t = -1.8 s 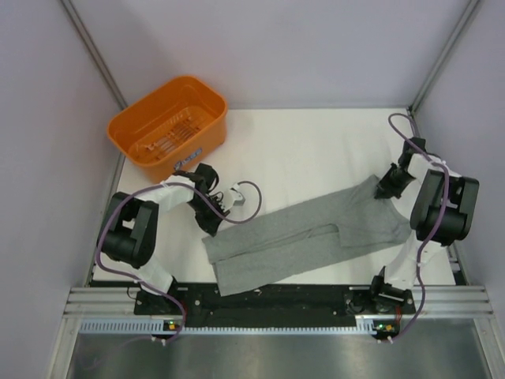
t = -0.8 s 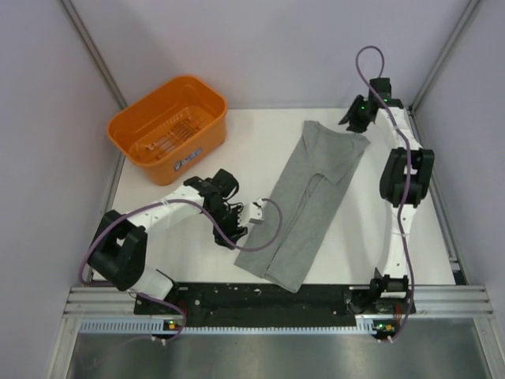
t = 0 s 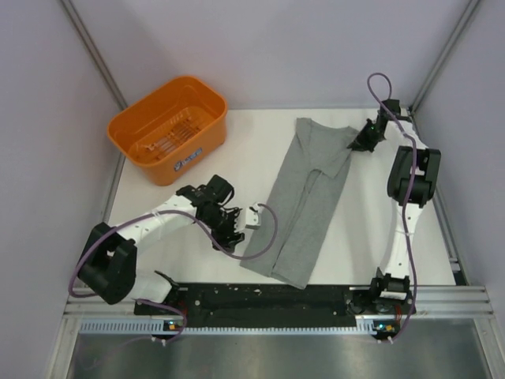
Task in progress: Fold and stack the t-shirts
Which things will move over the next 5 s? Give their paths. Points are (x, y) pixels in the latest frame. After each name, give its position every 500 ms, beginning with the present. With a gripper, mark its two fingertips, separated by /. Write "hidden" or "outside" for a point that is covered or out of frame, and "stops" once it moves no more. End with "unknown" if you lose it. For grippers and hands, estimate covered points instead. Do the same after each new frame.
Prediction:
grey t-shirt: (305, 201) (305, 195) (305, 193) (305, 193) (305, 193) (306, 191) (306, 177) (307, 171) stops
robot's left gripper: (234, 239)/(234, 252) (247, 248)/(243, 262) (256, 255)/(249, 270) (258, 257)/(252, 270) (258, 261)/(258, 261) (259, 256)/(259, 256) (270, 199)/(270, 199) (279, 173)/(279, 173) (273, 167)/(276, 173) (263, 154)/(266, 163) (274, 203)/(270, 219)
robot's right gripper: (347, 149)/(348, 149) (333, 131)/(350, 145) (328, 161)/(351, 151) (314, 263)/(312, 240) (324, 281)/(315, 266) (317, 258)/(316, 258) (324, 201)/(324, 200) (328, 177)/(328, 177) (328, 179)/(331, 172) (331, 162)/(337, 150) (325, 226)/(324, 211)

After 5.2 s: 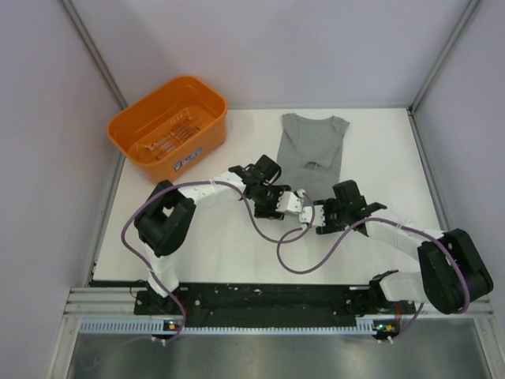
grey t-shirt: (307, 169) (308, 173) (305, 191) (302, 210) (305, 213) (306, 206) (307, 205) (307, 204) (306, 203) (308, 203) (329, 187)
robot's left gripper: (277, 204)/(273, 219) (273, 213)/(273, 213) (268, 231)/(268, 231) (261, 231)/(261, 231) (268, 183)/(268, 183) (272, 171)/(272, 171) (267, 165)/(272, 173) (269, 170)/(274, 178) (274, 184)/(279, 191) (270, 179)/(276, 187) (257, 166)/(263, 175)
robot's right gripper: (327, 222)/(325, 208) (328, 218)/(328, 217) (324, 232)/(324, 231) (326, 235)/(326, 234) (331, 192)/(332, 192) (331, 182)/(332, 181) (331, 175)/(338, 170) (332, 174)/(346, 174) (323, 193)/(331, 195) (329, 193)/(331, 194) (350, 179)/(351, 179)

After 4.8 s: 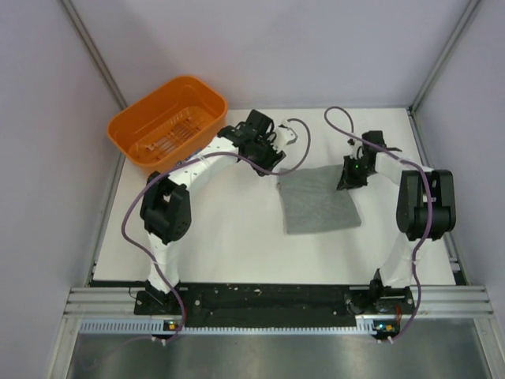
grey t-shirt: (318, 200) (351, 163) (372, 145) (378, 142) stops
robot's left gripper: (263, 164)/(269, 173) (243, 172)/(250, 180) (237, 168)/(245, 177) (236, 169)/(243, 178) (238, 171)/(245, 180) (238, 174)/(246, 183) (238, 175)/(246, 184) (237, 175)/(244, 184) (232, 173)/(239, 182) (228, 170)/(235, 179) (221, 162)/(233, 175)
robot's right gripper: (340, 188)/(341, 189) (372, 152)/(374, 152) (390, 134)/(392, 134) (390, 131)/(413, 131) (386, 122)/(414, 125) (395, 80)/(395, 80) (396, 116)/(396, 116) (395, 120)/(395, 120) (394, 114)/(394, 115) (394, 108)/(394, 108) (372, 82)/(376, 98)

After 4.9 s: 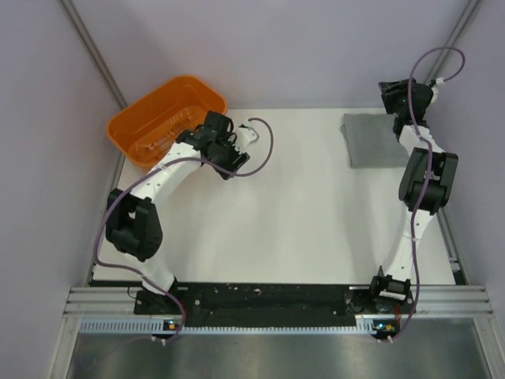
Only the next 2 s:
robot's left gripper: (224, 163)/(234, 175) (192, 165)/(213, 179) (185, 183)/(209, 191) (181, 174)/(205, 180) (181, 173)/(205, 180)
robot's right gripper: (378, 84)/(381, 95) (323, 130)/(346, 138) (341, 175)/(369, 176) (359, 177)/(388, 183) (364, 178)/(392, 185)

